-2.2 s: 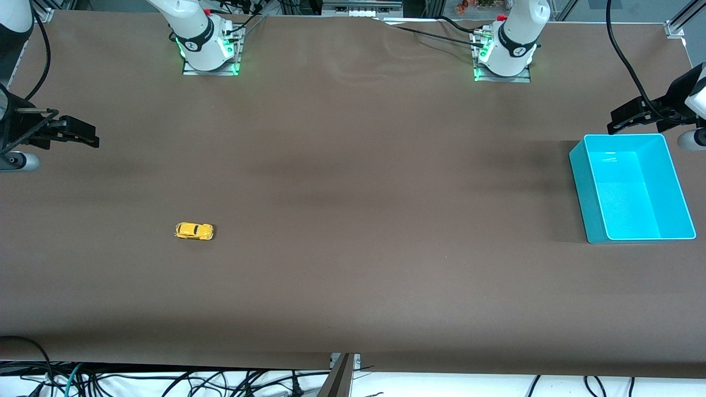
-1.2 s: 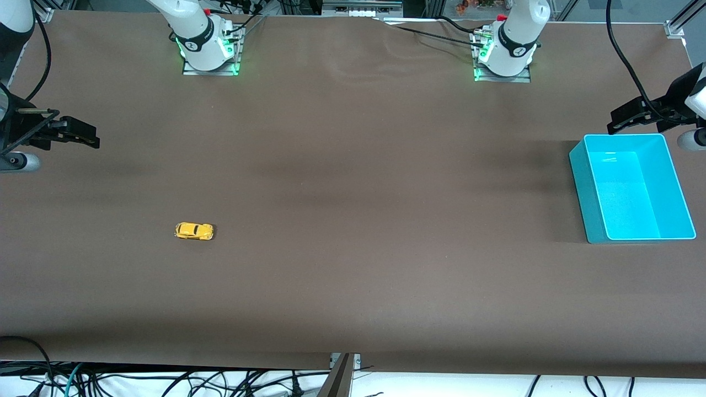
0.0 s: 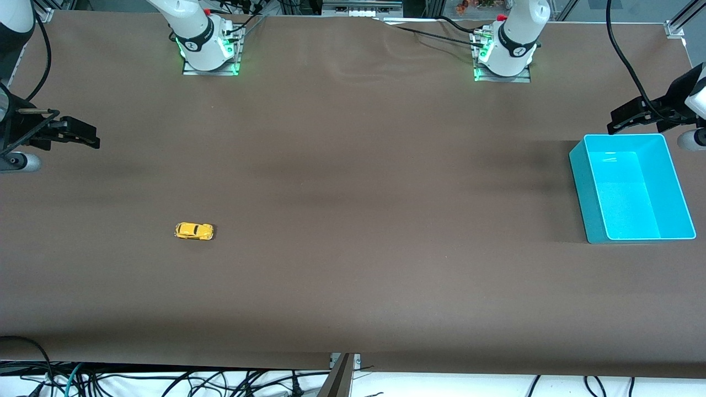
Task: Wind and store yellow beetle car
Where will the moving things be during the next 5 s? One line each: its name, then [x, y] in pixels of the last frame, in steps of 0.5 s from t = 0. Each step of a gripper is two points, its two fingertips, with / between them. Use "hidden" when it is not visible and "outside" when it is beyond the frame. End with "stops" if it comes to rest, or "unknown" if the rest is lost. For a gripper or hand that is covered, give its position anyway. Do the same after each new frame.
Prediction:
robot's right gripper: [52, 146]/[96, 144] [52, 146]/[96, 144] [65, 154]/[108, 152] [95, 185]/[130, 170] [127, 218]/[152, 192] [154, 237]/[168, 207] [169, 243]/[179, 214] [179, 245]/[187, 217] [183, 242]/[189, 214] [186, 236]/[189, 222] [186, 235]/[189, 223]

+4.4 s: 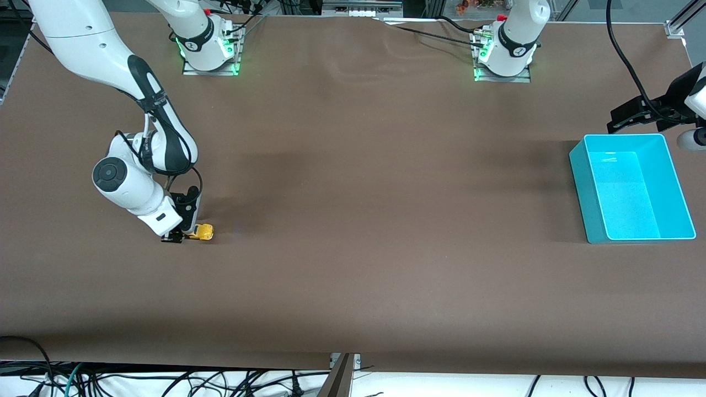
yellow beetle toy car: [195, 232] [194, 231] [193, 231] [183, 230] [173, 229] [162, 228] [155, 227] [150, 227] [176, 227] [299, 229] [428, 231]
robot's right gripper: [185, 238]/[189, 219] [186, 235]/[189, 223] [184, 235]/[187, 222] [173, 234]/[176, 222] [163, 234]/[165, 221] [153, 234]/[155, 221] [145, 233]/[147, 221] [139, 233]/[141, 220] [139, 242]/[144, 215] [125, 252]/[131, 222] [114, 251]/[133, 220]

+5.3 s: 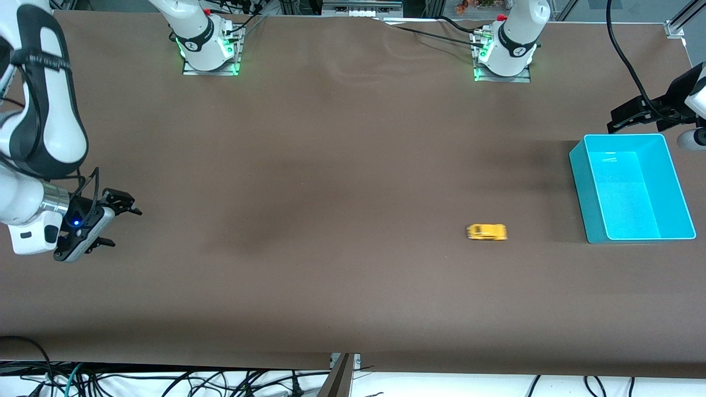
yellow beetle toy car: [487, 232] [547, 233] [567, 234] stops
robot's left gripper: [611, 129]/[656, 126] [611, 129]/[656, 126] [610, 129]/[655, 127] [594, 137]/[638, 136] [589, 149]/[631, 148] [575, 184]/[614, 185] [560, 189]/[593, 194] [557, 193]/[585, 209] [558, 201]/[576, 227] [566, 214]/[576, 242] [563, 215]/[573, 243]
robot's right gripper: [114, 241]/[138, 212] [96, 200]/[130, 182] [89, 165]/[129, 158] [53, 153]/[101, 147] stops

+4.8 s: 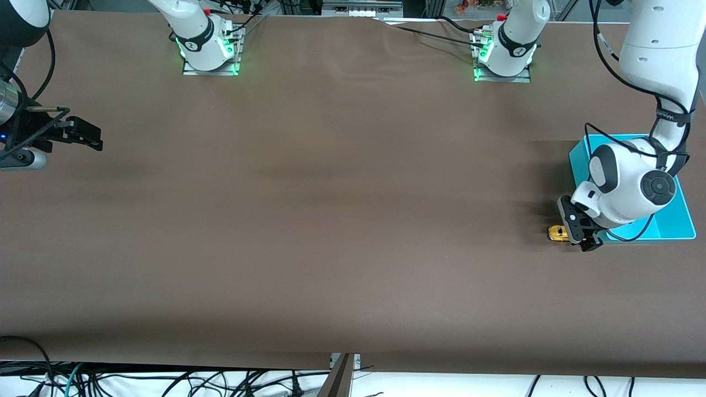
yellow beetle toy car: [567, 234] [570, 230] [573, 226] [585, 213] [603, 193] [622, 173] [615, 163] [607, 165] stops
robot's left gripper: [566, 215]/[576, 243] [562, 218]/[570, 241] [569, 224]/[575, 238] [573, 208]/[581, 222] [607, 187]/[614, 201] [631, 163]/[635, 178] [616, 154]/[620, 168] [607, 160]/[609, 173] [603, 158]/[605, 173] [611, 151]/[615, 178] [625, 164]/[631, 195]

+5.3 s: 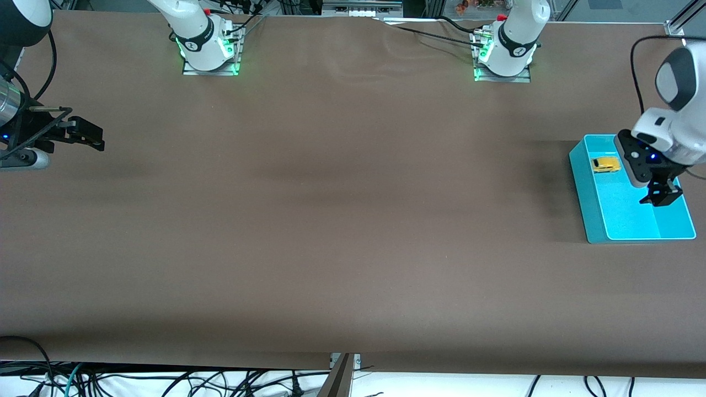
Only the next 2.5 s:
robot's left gripper: [631, 169]/[645, 201] [610, 155]/[641, 182] [588, 137]/[624, 156] [572, 117]/[614, 127] [562, 112]/[604, 117] [558, 120]/[603, 125]

